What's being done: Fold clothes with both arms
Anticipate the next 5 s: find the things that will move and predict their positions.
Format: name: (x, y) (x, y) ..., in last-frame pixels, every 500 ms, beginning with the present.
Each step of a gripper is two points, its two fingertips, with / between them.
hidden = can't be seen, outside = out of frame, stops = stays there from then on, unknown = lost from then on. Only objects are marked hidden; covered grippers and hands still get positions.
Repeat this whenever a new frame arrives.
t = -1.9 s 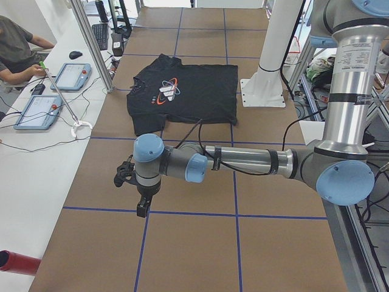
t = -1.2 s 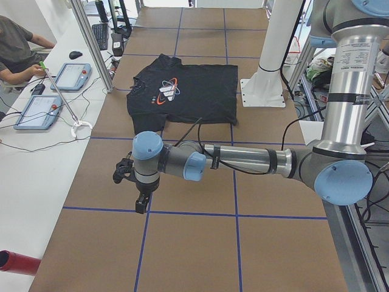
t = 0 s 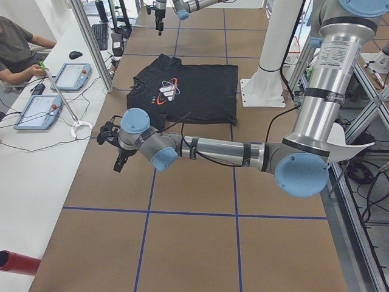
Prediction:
robot's left gripper: (119, 168)/(129, 150) (117, 165)/(126, 148) (116, 165)/(125, 148) (115, 164)/(124, 146) (114, 163)/(124, 145) (114, 162)/(123, 144) (114, 162)/(123, 145) (114, 163)/(123, 145) (113, 162)/(122, 145) (123, 144)/(128, 128) (132, 131)/(136, 116)
robot's right gripper: (160, 36)/(158, 31) (158, 47)/(156, 42) (161, 54)/(159, 50) (163, 57)/(162, 53) (163, 57)/(163, 56) (160, 55)/(160, 55) (158, 58)/(158, 58) (155, 73)/(155, 73) (151, 74)/(152, 71) (146, 56)/(148, 53) (150, 47)/(153, 45)

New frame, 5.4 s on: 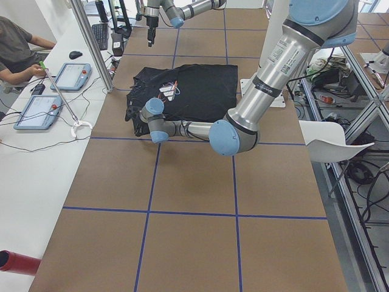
robot's left gripper: (136, 132)/(139, 119) (136, 136)/(138, 124) (136, 136)/(138, 125) (136, 135)/(138, 126) (137, 134)/(138, 127) (136, 128)/(136, 128) (136, 119)/(136, 119) (151, 101)/(151, 101) (155, 89)/(155, 88) (149, 85)/(149, 84) (150, 84)/(148, 77)

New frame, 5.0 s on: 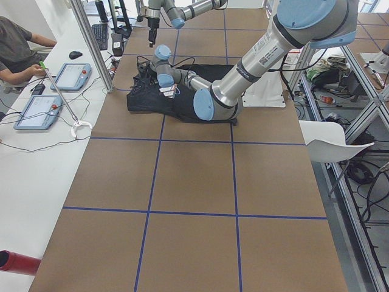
robot's left gripper: (150, 84)/(148, 79) (161, 92)/(158, 78) (181, 104)/(178, 89) (187, 107)/(184, 92) (189, 106)/(186, 90) stops
robot's right gripper: (152, 47)/(154, 45) (159, 45)/(161, 44) (176, 47)/(180, 46) (207, 60)/(209, 57) (228, 65)/(229, 61) (232, 66)/(233, 61) (237, 67)/(237, 62) stops

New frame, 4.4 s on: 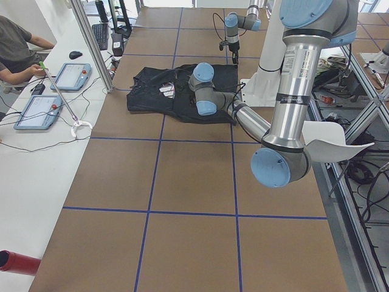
robot's left gripper: (190, 104)/(187, 88) (190, 103)/(187, 88) (190, 103)/(187, 87) (190, 102)/(187, 87) (200, 106)/(197, 91) (213, 117)/(211, 103) (225, 121)/(222, 107) (229, 123)/(227, 110) (232, 124)/(229, 111) (232, 124)/(230, 112) (233, 123)/(231, 114)
robot's right gripper: (237, 67)/(238, 64) (238, 68)/(238, 65) (238, 69)/(238, 66) (236, 66)/(236, 66) (233, 61)/(234, 61) (233, 60)/(234, 60) (233, 60)/(233, 59) stops

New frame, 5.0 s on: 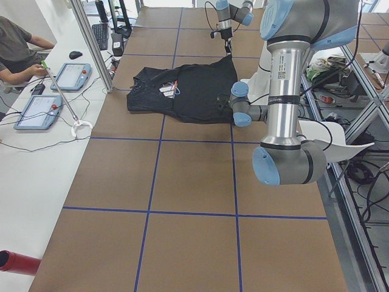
robot's left gripper: (233, 123)/(231, 114) (235, 123)/(233, 115) (235, 124)/(233, 117) (235, 122)/(234, 116) (235, 122)/(234, 117) (236, 122)/(235, 117) (236, 122)/(235, 118) (238, 111)/(238, 111) (236, 98)/(236, 98) (228, 89)/(228, 89) (223, 85)/(223, 85)
robot's right gripper: (231, 58)/(231, 58) (231, 58)/(231, 58) (231, 57)/(231, 57) (230, 57)/(230, 57) (230, 57)/(230, 57) (230, 57)/(230, 57) (230, 57)/(230, 57) (229, 54)/(229, 54) (223, 45)/(223, 45) (219, 38)/(220, 38) (216, 33)/(216, 33)

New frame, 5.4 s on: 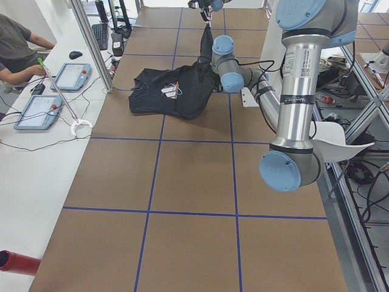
black printed T-shirt: (176, 87) (175, 86) (173, 86) (167, 87) (164, 86) (161, 85) (159, 86) (158, 89) stops
robot's left gripper: (216, 89)/(216, 89) (213, 98)/(213, 98) (213, 88)/(213, 88) (199, 82)/(199, 81) (180, 78)/(180, 78) (156, 80)/(156, 79) (141, 92)/(141, 92) (134, 101)/(134, 101) (132, 107)/(132, 107) (132, 110)/(132, 110) (132, 104)/(132, 104)
robot's right gripper: (210, 28)/(210, 28) (204, 24)/(205, 24) (202, 23)/(202, 23) (194, 22)/(194, 22) (181, 22)/(181, 22) (164, 27)/(165, 27) (156, 38)/(156, 38) (153, 47)/(153, 47) (151, 46)/(151, 46) stops

